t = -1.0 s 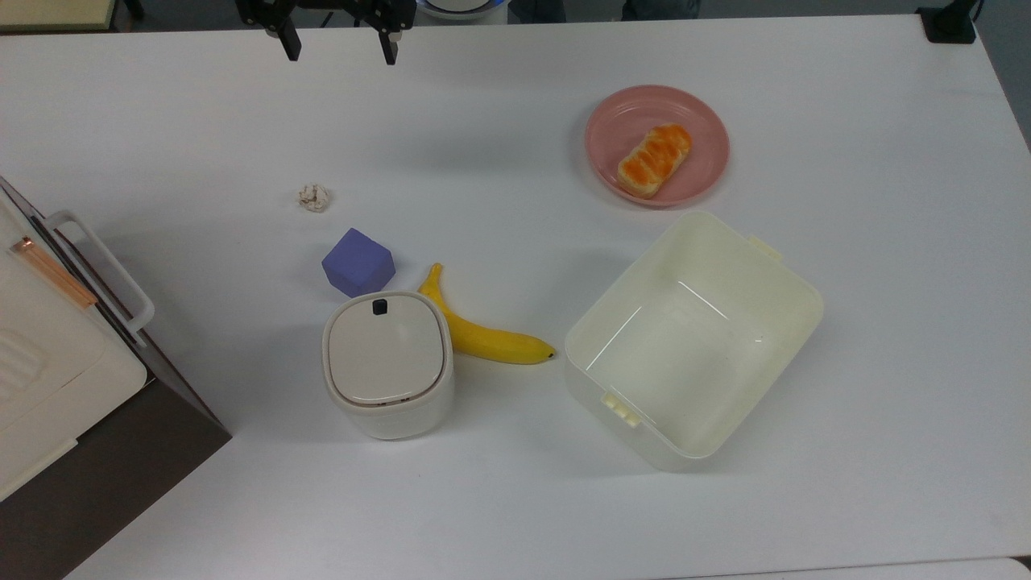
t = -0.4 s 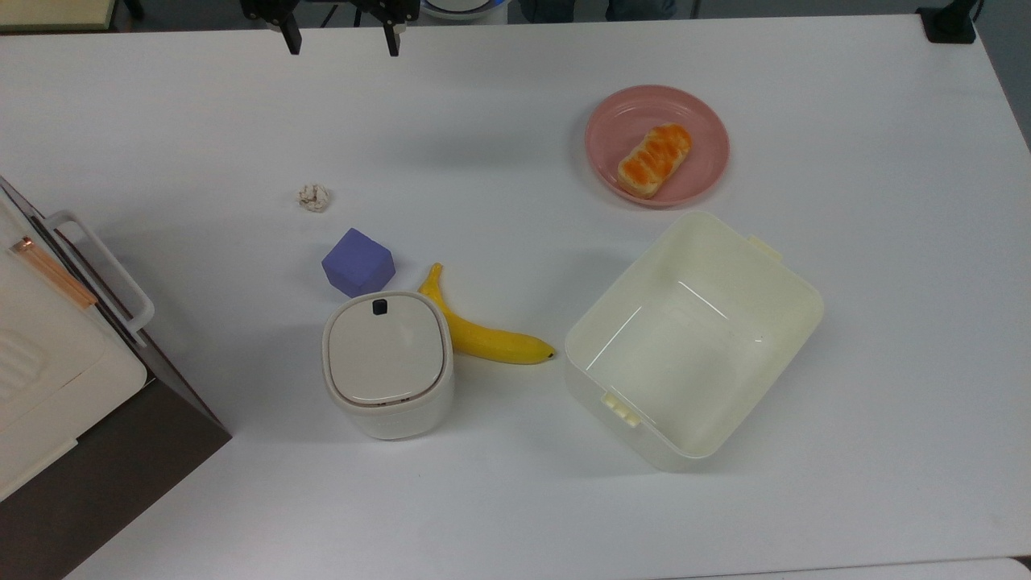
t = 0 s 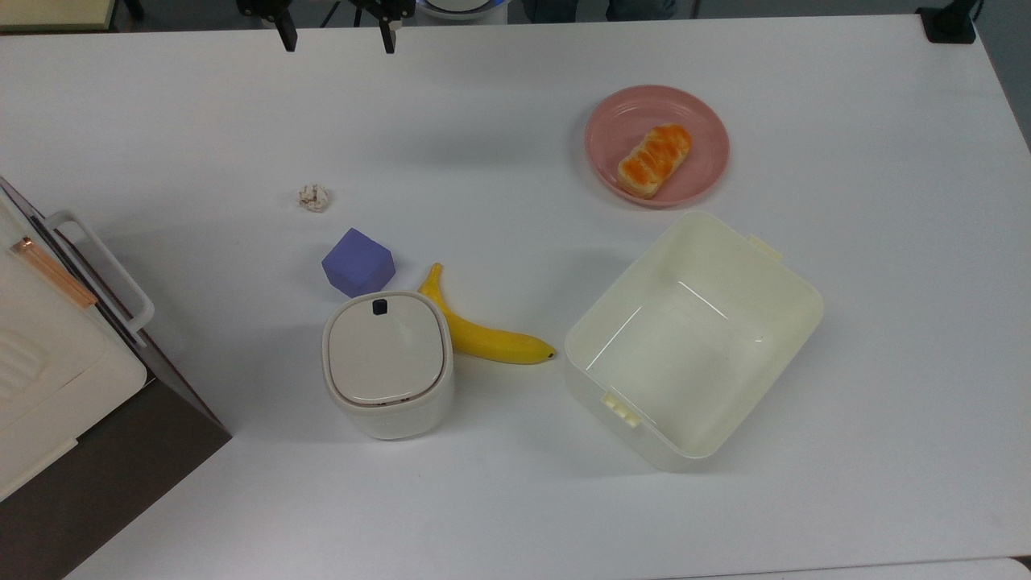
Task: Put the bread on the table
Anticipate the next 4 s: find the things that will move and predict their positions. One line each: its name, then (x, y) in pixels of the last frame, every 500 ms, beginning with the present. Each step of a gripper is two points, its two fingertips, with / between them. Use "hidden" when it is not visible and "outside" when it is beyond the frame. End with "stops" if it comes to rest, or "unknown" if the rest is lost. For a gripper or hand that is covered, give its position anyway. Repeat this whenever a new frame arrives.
orange-topped bread: (654, 161) (654, 161) (654, 161) (654, 161) (654, 161) (654, 161) (653, 161) (649, 162) (570, 175)
black two-finger gripper: (290, 50)/(390, 52) (300, 46)/(400, 46) (338, 50)/(436, 47) (374, 72)/(469, 67) (556, 97)/(642, 96) (638, 130)/(713, 139) (629, 137)/(693, 152) (634, 151)/(674, 168) (558, 164)/(597, 180)

